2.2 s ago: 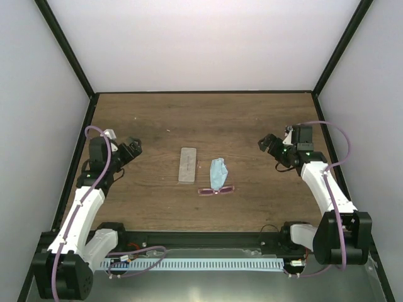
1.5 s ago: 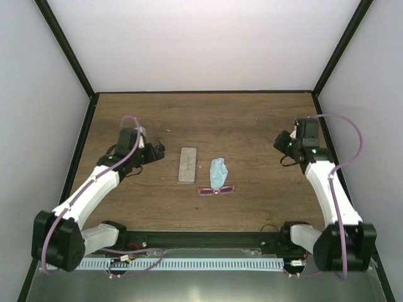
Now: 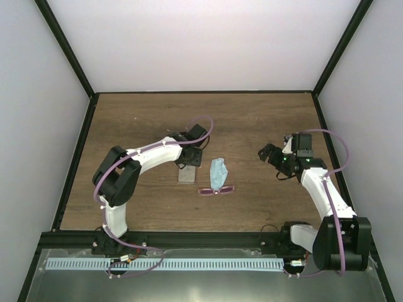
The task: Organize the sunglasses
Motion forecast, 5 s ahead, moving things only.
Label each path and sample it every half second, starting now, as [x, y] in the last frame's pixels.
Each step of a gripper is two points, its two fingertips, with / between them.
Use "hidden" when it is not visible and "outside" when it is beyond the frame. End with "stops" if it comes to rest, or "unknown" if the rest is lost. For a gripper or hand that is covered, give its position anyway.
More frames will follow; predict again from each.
robot's left gripper: [185, 159]/[196, 161] [175, 151]/[198, 151] [135, 162]/[156, 153] [132, 164]/[153, 154] [133, 164]/[154, 155] [133, 164]/[154, 156] [135, 166]/[156, 158] [136, 166]/[157, 158] stops
robot's right gripper: [259, 153]/[276, 163] [238, 152]/[258, 159] [185, 155]/[207, 155] [180, 162]/[201, 162] [177, 161]/[197, 161] [178, 164]/[198, 164] stops

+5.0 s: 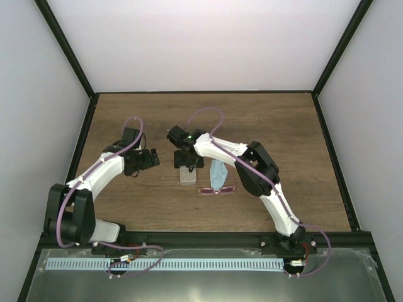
grey glasses case with green lining: [188, 165] [188, 165] [188, 165] [188, 165] [192, 158] [195, 149] [195, 149] [199, 151] [188, 167] [185, 171] [184, 171]
robot's left gripper: [137, 168]/[158, 160] [137, 168]/[158, 161] [137, 169]/[158, 162] [138, 170]/[158, 163] [151, 169]/[168, 160] [169, 151]/[181, 145] [179, 154]/[190, 149] [168, 157]/[182, 150] [150, 167]/[169, 157] [161, 165]/[180, 155] [173, 164]/[196, 161]
robot's right gripper: [180, 165]/[195, 165] [179, 165]/[197, 165] [179, 165]/[197, 165] [180, 164]/[195, 164] [182, 163]/[197, 163] [193, 149]/[205, 152] [190, 143]/[199, 146] [191, 148]/[205, 151] [179, 168]/[194, 168] [191, 150]/[211, 153] [220, 145]/[238, 150]

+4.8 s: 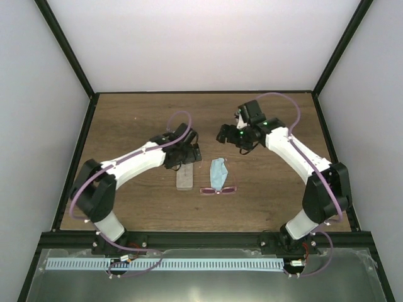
grey glasses case with green lining: [184, 171] [184, 171] [184, 171] [184, 171] [184, 171] [185, 169] [196, 157] [201, 152] [201, 152] [200, 151] [200, 147]
robot's left gripper: [175, 161]/[197, 155] [174, 167]/[196, 165] [174, 171]/[194, 171] [176, 173]/[193, 173] [175, 172]/[193, 172] [177, 172]/[192, 172] [190, 156]/[202, 152] [196, 157]/[206, 152] [194, 157]/[204, 151] [193, 156]/[203, 149] [194, 149]/[203, 143]
robot's right gripper: [216, 139]/[235, 144] [220, 147]/[238, 152] [219, 149]/[237, 154] [219, 150]/[237, 155] [219, 150]/[237, 155] [218, 150]/[236, 156] [209, 151]/[223, 157] [208, 149]/[221, 155] [206, 148]/[220, 154] [206, 148]/[220, 154] [208, 153]/[222, 159]

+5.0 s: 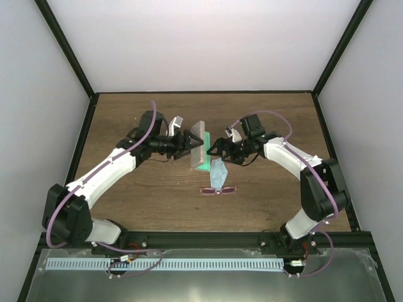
grey glasses case with green lining: [200, 147] [183, 158] [182, 167] [181, 168] [183, 167] [184, 168] [184, 169] [184, 168] [178, 159] [181, 149] [183, 149]
robot's left gripper: [194, 149]/[203, 143] [178, 160]/[187, 154] [177, 169]/[186, 164] [175, 171]/[185, 166] [173, 168]/[185, 163] [171, 165]/[184, 160] [160, 159]/[176, 154] [156, 167]/[173, 160] stops
robot's right gripper: [208, 153]/[222, 159] [210, 151]/[225, 157] [211, 154]/[226, 160] [212, 154]/[228, 160] [213, 153]/[230, 159] [193, 147]/[211, 146] [192, 153]/[204, 148] [187, 156]/[196, 151] [191, 155]/[193, 154] [202, 152]/[202, 152] [206, 155]/[219, 154]

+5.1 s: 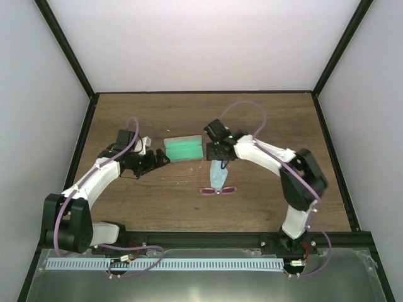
pink sunglasses: [218, 187] [218, 187] [218, 187] [216, 178] [230, 165] [250, 163] stops
robot's left gripper: [153, 168]/[170, 161] [158, 172]/[175, 165] [160, 173]/[176, 166] [159, 175]/[176, 169] [162, 175]/[179, 169] [177, 173]/[196, 170] [176, 173]/[195, 170] [174, 173]/[193, 170] [172, 174]/[191, 172] stops
robot's right gripper: [210, 154]/[225, 154] [234, 176]/[246, 177] [232, 180]/[238, 180] [233, 178]/[233, 178] [250, 159]/[250, 159] [260, 165]/[270, 170] [237, 168]/[245, 170] [217, 184]/[226, 185] [213, 185]/[219, 186] [213, 190]/[218, 191] [215, 189]/[215, 189]

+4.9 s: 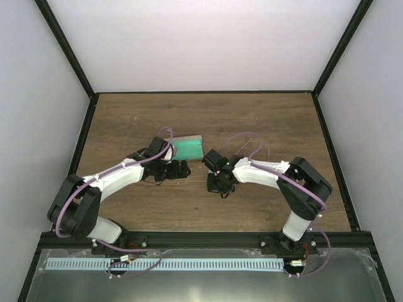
light blue cleaning cloth: hidden [218, 174] [216, 173] [211, 175] [208, 176] [210, 178] [212, 179] stops
robot's left gripper: [171, 175]/[190, 173] [171, 176]/[190, 173] [168, 175]/[187, 172] [154, 180]/[175, 174] [179, 171]/[188, 170] [174, 172]/[194, 171] [173, 174]/[193, 173] [172, 174]/[192, 174] [170, 175]/[190, 174] stops
robot's right gripper: [215, 190]/[215, 190] [218, 181]/[218, 181] [207, 174]/[207, 174] [189, 185]/[195, 183] [222, 168]/[222, 168] [220, 169]/[220, 169] [222, 193]/[222, 193] [210, 181]/[216, 180] [210, 186]/[215, 185] stops

